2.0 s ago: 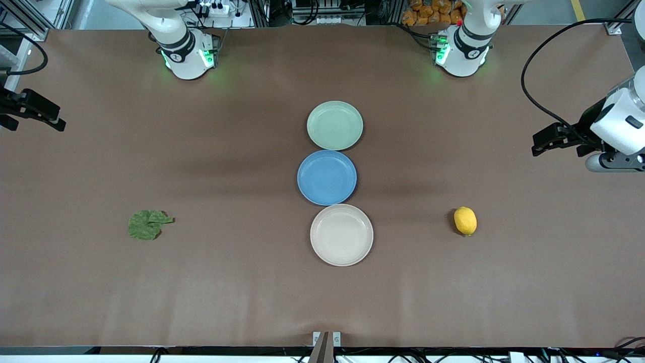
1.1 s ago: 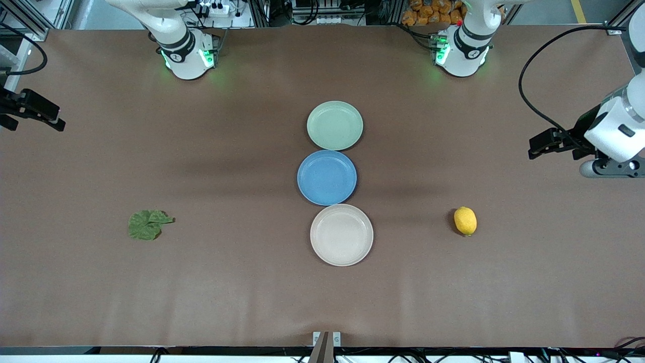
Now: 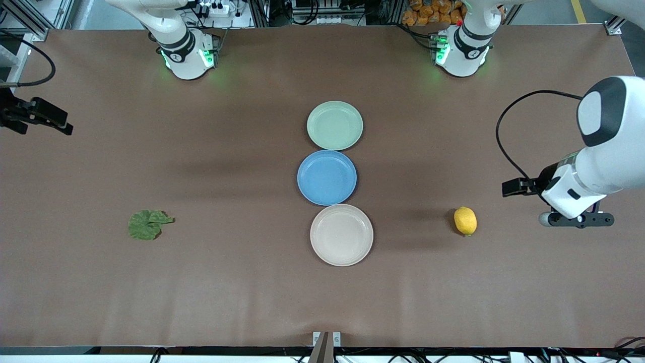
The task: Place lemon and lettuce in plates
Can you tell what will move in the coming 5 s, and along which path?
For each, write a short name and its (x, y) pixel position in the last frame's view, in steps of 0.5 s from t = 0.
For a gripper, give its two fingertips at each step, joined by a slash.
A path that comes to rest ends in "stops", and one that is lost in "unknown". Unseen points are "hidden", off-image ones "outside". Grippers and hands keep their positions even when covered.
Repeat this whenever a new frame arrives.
robot's left gripper: (504, 195)/(539, 194) (488, 206)/(520, 206) (476, 209)/(505, 209) (466, 213)/(493, 213) (459, 219)/(486, 219) (449, 224)/(475, 224) (444, 228)/(469, 228) (444, 228)/(469, 228) (446, 229)/(467, 229) (449, 229)/(465, 229) (453, 229)/(469, 230)
robot's right gripper: (30, 131)/(71, 132) (74, 162)/(107, 164) (101, 182)/(131, 183) (118, 201)/(146, 198) (131, 216)/(157, 207) (135, 221)/(160, 212) (134, 225)/(160, 215) (135, 226)/(161, 216) (136, 226)/(161, 217) (143, 225)/(157, 220) (144, 223)/(145, 223)

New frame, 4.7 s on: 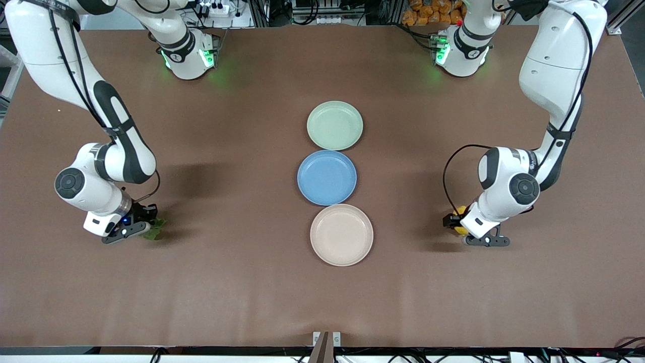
yellow lemon: (465, 221) (464, 225) (447, 228) (415, 227) (384, 227) (363, 231) (354, 233) stops
green lettuce leaf: (147, 224) (152, 221) (181, 209) (218, 189) (251, 167) (281, 146) (308, 125) (322, 117) (329, 119) stops
robot's left gripper: (450, 227)/(465, 228) (455, 232)/(471, 233) (436, 238)/(453, 240) (401, 231)/(419, 232) (371, 230)/(389, 231) (353, 239)/(370, 239) (344, 241)/(359, 240) (339, 239)/(354, 238) (336, 239)/(357, 238) (333, 239)/(358, 238) (339, 241)/(365, 240)
robot's right gripper: (148, 224)/(152, 222) (143, 220)/(144, 219) (185, 206)/(186, 205) (223, 185)/(225, 185) (254, 165)/(258, 165) (278, 146)/(282, 147) (310, 116)/(314, 117) (322, 109)/(325, 110) (331, 116)/(336, 118) (326, 113)/(345, 122) (309, 133)/(333, 143)

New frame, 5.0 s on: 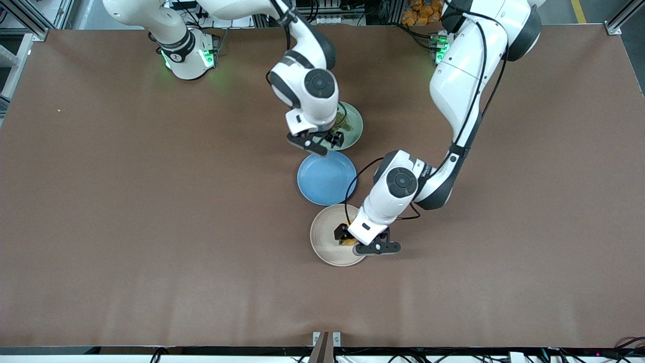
robot's left gripper: (340, 242)/(367, 240) (368, 245)/(396, 244) (408, 252)/(436, 253) (445, 254)/(473, 256) (458, 252)/(486, 253) (475, 238)/(505, 238) (484, 201)/(516, 202) (506, 179)/(542, 179) (522, 161)/(561, 161) (532, 147)/(573, 148) (533, 144)/(575, 145)
robot's right gripper: (308, 135)/(332, 146) (269, 169)/(294, 179) (211, 200)/(238, 208) (165, 212)/(193, 218) (155, 198)/(182, 205) (157, 168)/(186, 173) (138, 169)/(169, 173) (84, 155)/(120, 157) (43, 138)/(84, 138) (38, 131)/(80, 131) (30, 126)/(73, 125)

